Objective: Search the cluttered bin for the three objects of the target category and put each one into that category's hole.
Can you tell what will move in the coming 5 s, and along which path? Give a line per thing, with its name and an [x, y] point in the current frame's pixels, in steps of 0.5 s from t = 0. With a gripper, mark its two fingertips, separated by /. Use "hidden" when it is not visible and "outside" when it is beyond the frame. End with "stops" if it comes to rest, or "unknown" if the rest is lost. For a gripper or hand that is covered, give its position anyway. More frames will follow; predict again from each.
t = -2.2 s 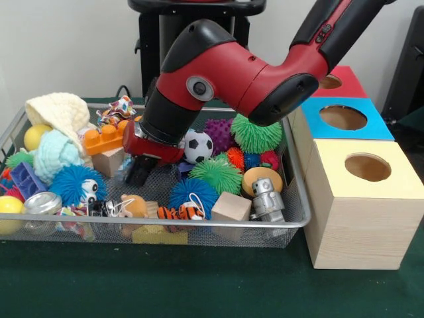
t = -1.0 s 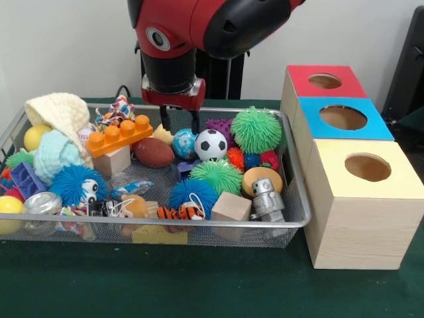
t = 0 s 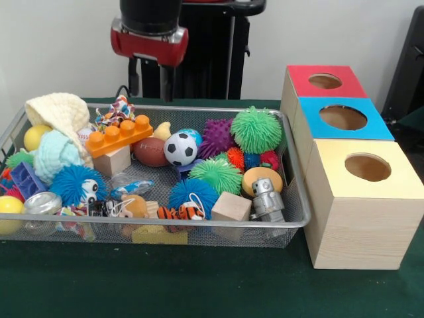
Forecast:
gripper: [160, 99]/[135, 94] [153, 105]/[126, 99] [147, 127]/[119, 121] [151, 157]/[124, 152] [168, 177]/[142, 173] [167, 183]/[142, 179] [162, 182]/[138, 178] [154, 184]/[130, 179] [148, 189]/[125, 183] [137, 195]/[115, 188] [136, 196]/[114, 189]

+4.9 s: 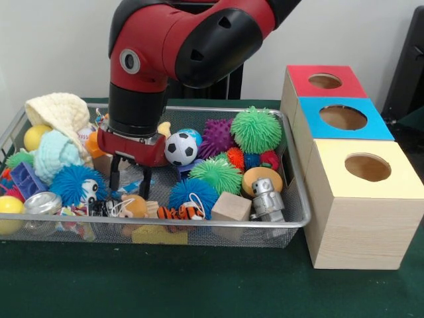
gripper: [136, 196]/[114, 189] [133, 192]/[112, 185] [133, 192]/[111, 186] [138, 198]/[116, 192] [136, 198]/[119, 194] [127, 196]/[127, 196] [131, 193]/[131, 193] [142, 190]/[130, 187] [142, 193]/[119, 188] [142, 177]/[119, 171] [137, 151]/[115, 145]

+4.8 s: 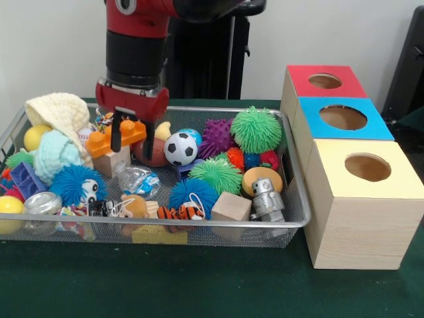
gripper: [139, 157]/[116, 151] [137, 147]/[115, 141] [146, 154]/[125, 149] [149, 155]/[128, 151] [139, 150]/[118, 145] [138, 150]/[116, 147] [151, 156]/[130, 155] [159, 161]/[139, 161] [158, 160]/[138, 160] [143, 148]/[121, 147] [139, 149]/[116, 148]

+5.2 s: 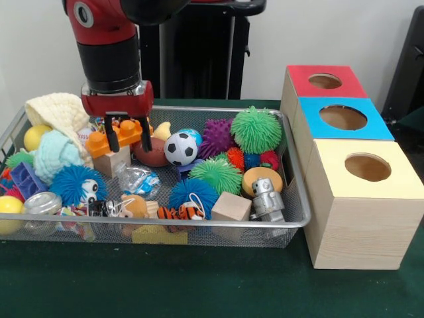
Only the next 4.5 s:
gripper: [140, 150]/[116, 151] [140, 143]/[114, 144] [104, 112]/[80, 107] [43, 64]/[30, 56] [37, 47]/[30, 36] [52, 35]/[46, 25] [72, 20]/[69, 11] [74, 24]/[69, 15] [68, 35]/[59, 26] [76, 35]/[58, 28]

